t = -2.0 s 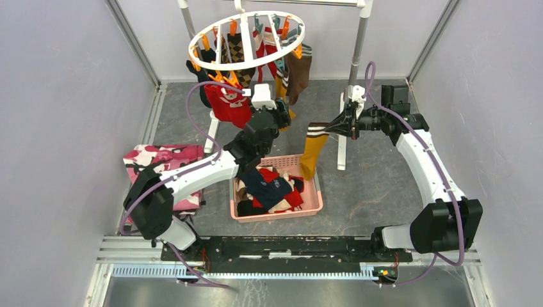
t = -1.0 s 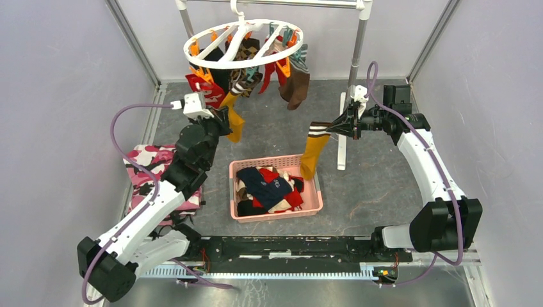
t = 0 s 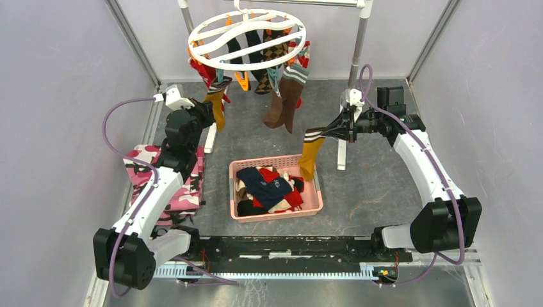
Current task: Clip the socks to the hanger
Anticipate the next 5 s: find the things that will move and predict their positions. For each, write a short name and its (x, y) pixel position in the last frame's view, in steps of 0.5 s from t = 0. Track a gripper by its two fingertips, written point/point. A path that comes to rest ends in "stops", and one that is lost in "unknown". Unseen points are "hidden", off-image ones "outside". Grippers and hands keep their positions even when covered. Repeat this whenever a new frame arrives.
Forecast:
mustard sock with striped cuff: (311, 153) (303, 154) (295, 156) (291, 155) stops
mustard sock with striped cuff: (217, 102) (228, 105) (241, 109) (244, 107) (243, 108) (238, 110) (233, 111) (234, 108) (234, 105) (237, 110) (231, 109)
robot's left gripper: (209, 103)/(209, 103) (205, 105)/(213, 101) (216, 112)/(232, 113) (243, 98)/(254, 98) (240, 83)/(253, 79) (245, 82)/(258, 78) (245, 74)/(256, 71) (248, 71)/(256, 69) (252, 71)/(254, 71) (242, 74)/(253, 71) (239, 74)/(252, 70)
robot's right gripper: (321, 132)/(321, 132) (315, 135)/(315, 135) (299, 129)/(299, 129) (291, 125)/(291, 125) stops

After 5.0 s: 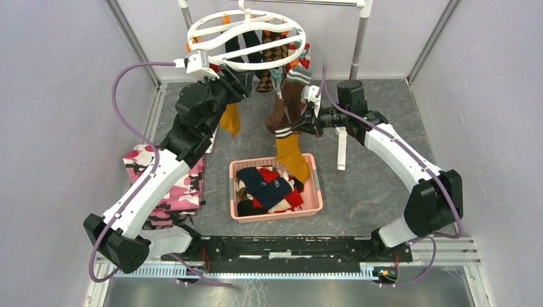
robot's left gripper: (239, 74)/(252, 70) (236, 79)/(249, 76) (241, 86)/(257, 83) (240, 90)/(260, 85) (245, 89)/(265, 84) (240, 85)/(262, 80) (240, 86)/(261, 79) (245, 82)/(262, 76) (242, 81)/(260, 74) (242, 80)/(259, 73) (240, 76)/(256, 70)

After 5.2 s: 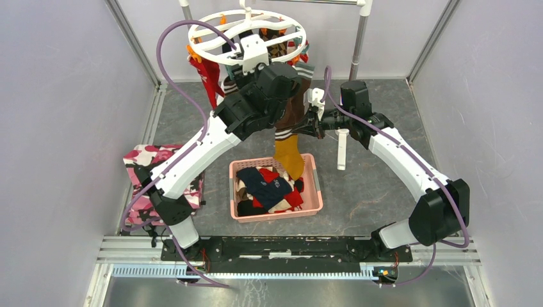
mustard sock with striped cuff: (288, 155) (288, 155) (288, 155) (288, 155) (288, 155) (282, 149) (274, 130) (270, 130) (270, 123) (274, 126) (277, 120)
mustard sock with striped cuff: (235, 108) (232, 108) (234, 108) (234, 108) (233, 108) (236, 108) hidden (251, 113) stops
robot's left gripper: (243, 77)/(257, 72) (245, 77)/(259, 71) (241, 75)/(255, 69) (244, 72)/(254, 69) (248, 71)/(254, 70) (250, 71)/(256, 70) (257, 72)/(263, 70) (260, 72)/(266, 70) (259, 71)/(264, 70) (261, 71)/(267, 70) (263, 72)/(269, 71)
robot's right gripper: (292, 130)/(292, 130) (292, 130)/(292, 130) (291, 130)/(291, 130) (292, 131)/(292, 131) (292, 132)/(292, 132) (290, 128)/(290, 128) (281, 106)/(281, 106) (276, 101)/(276, 101) (274, 97)/(274, 97) (281, 102)/(281, 102) (284, 93)/(284, 93)

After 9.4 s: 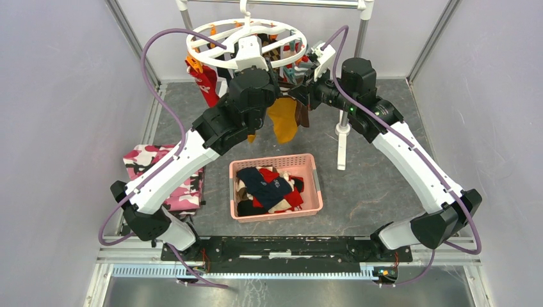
mustard sock with striped cuff: (283, 115) (282, 116) (282, 117) (282, 118) (282, 116) (284, 118) (283, 127) (275, 134) (268, 124) (273, 119) (273, 119)
robot's right gripper: (290, 90)/(290, 90) (290, 91)/(290, 91) (289, 92)/(289, 92) (288, 94)/(288, 94) (288, 92)/(288, 92) (288, 87)/(288, 87) (295, 107)/(295, 107) (282, 110)/(282, 110) (274, 98)/(274, 98) (276, 93)/(276, 93) (276, 93)/(276, 93)

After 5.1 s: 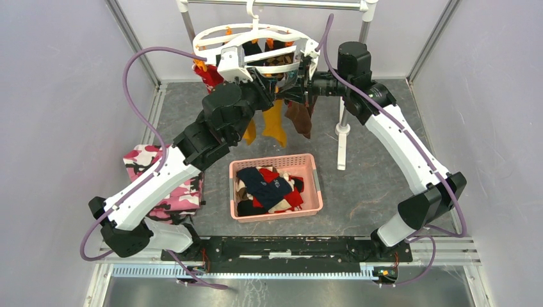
mustard sock with striped cuff: (273, 119) (273, 120) (273, 121) (273, 122) (274, 122) (276, 122) (271, 123) (271, 125) (288, 112) (293, 110) (296, 107)
mustard sock with striped cuff: (249, 116) (250, 117) (250, 117) (250, 117) (251, 117) (252, 117) (253, 118) (257, 116) (262, 113) (272, 117) (278, 113)
robot's left gripper: (271, 80)/(276, 79) (273, 80)/(278, 80) (273, 80)/(278, 80) (272, 81)/(278, 81) (274, 81)/(279, 82) (276, 82)/(281, 83) (275, 82)/(280, 83) (269, 83)/(287, 86) (249, 104)/(273, 115) (229, 151)/(252, 158) (184, 140)/(207, 132)
robot's right gripper: (277, 92)/(277, 92) (278, 92)/(278, 92) (278, 96)/(278, 96) (279, 97)/(279, 97) (279, 97)/(279, 97) (281, 96)/(281, 96) (281, 95)/(281, 95) (281, 95)/(281, 95) (296, 121)/(299, 95) (336, 141)/(353, 118) (356, 123)/(382, 109)

